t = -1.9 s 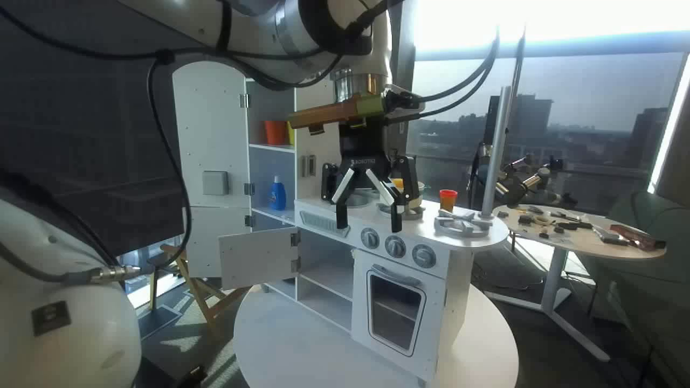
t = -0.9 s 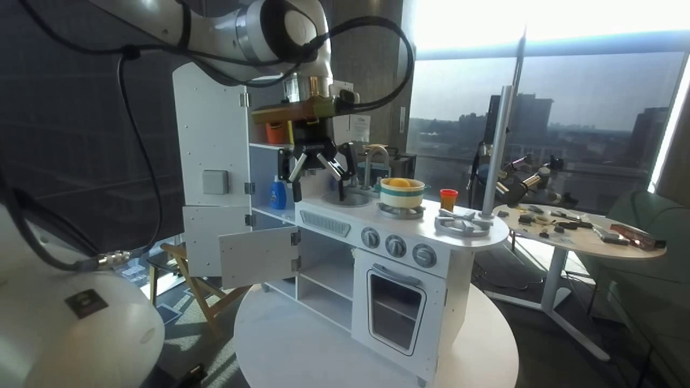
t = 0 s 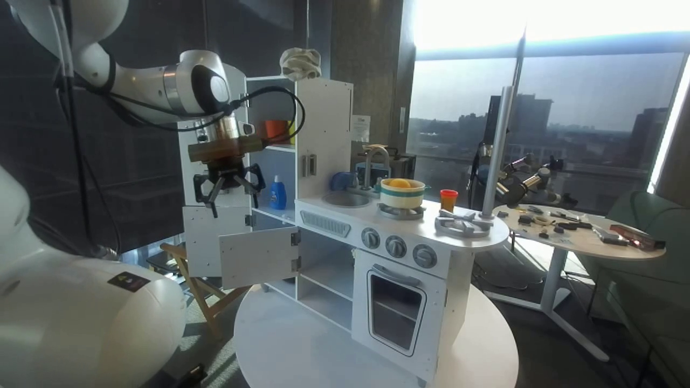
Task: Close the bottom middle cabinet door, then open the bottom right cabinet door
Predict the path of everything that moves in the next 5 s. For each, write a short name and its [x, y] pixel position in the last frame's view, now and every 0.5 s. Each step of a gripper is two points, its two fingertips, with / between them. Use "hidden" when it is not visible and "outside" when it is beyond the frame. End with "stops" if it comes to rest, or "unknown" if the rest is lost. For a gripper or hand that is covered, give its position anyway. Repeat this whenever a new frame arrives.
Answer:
gripper: [256, 207]/[219, 216] [245, 212]/[214, 224] [242, 210]/[214, 222] [241, 221]/[215, 232] [253, 224]/[227, 234] [263, 227]/[236, 236] [280, 227]/[253, 236] [261, 218]/[234, 228] [250, 230]/[224, 241] [240, 225]/[215, 235] [235, 220]/[211, 230]

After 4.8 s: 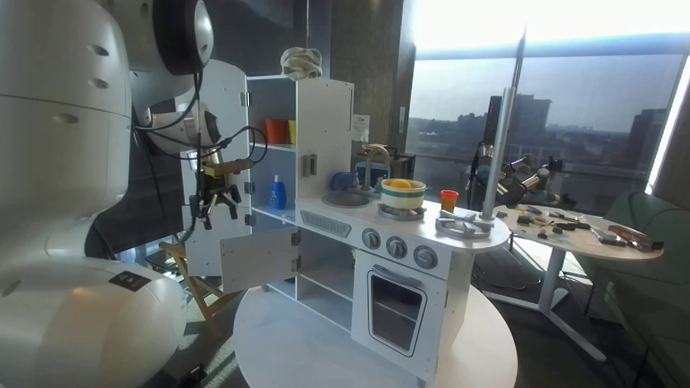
small white cabinet door: [260, 259] [260, 259] [260, 259] [266, 263] [275, 270] [293, 275] [302, 276] stops
gripper: [234, 218]/[211, 228] [240, 228]/[217, 238] [248, 230]/[223, 239] [263, 231]/[238, 239] [268, 243]/[240, 251] [295, 243]/[267, 251] [328, 241]/[299, 249] [308, 237]/[277, 242] [285, 247]/[252, 255] [286, 250]/[254, 259] [290, 264]/[259, 274]

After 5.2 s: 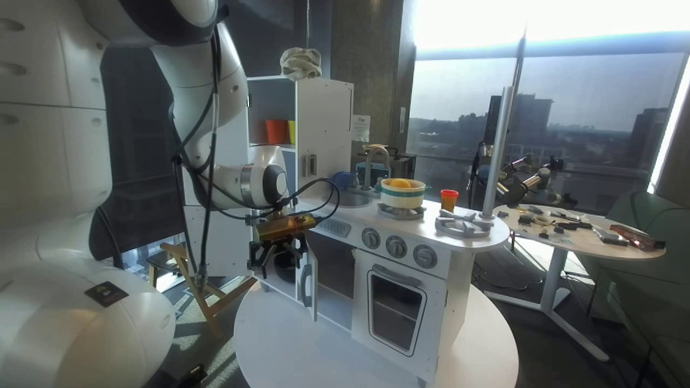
small white cabinet door: [306, 275] [314, 273] [319, 270] [323, 268] stops
gripper: [296, 267]/[266, 277] [308, 274]/[278, 283] [315, 267]/[286, 273] [323, 263]/[294, 269] [327, 266]/[298, 271] [315, 284]/[284, 290] [325, 287]/[293, 295] [343, 281]/[310, 294] [343, 280]/[310, 294] [363, 258]/[334, 276] [379, 256]/[350, 273]

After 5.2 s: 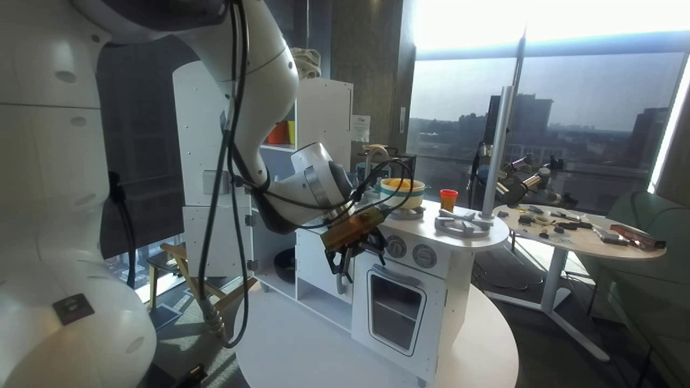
white oven door with window: [398, 313] [398, 313] [398, 313] [398, 313] [396, 318] [392, 328] [392, 332] [394, 334] stops
gripper: [381, 263]/[352, 280] [387, 265]/[358, 281] [385, 270]/[356, 286] [386, 270]/[357, 286] [389, 275]/[360, 292] [397, 288]/[365, 306] [413, 277]/[380, 299] [392, 244]/[360, 263] [341, 269]/[309, 275] [348, 294]/[315, 292] [368, 310]/[335, 305]

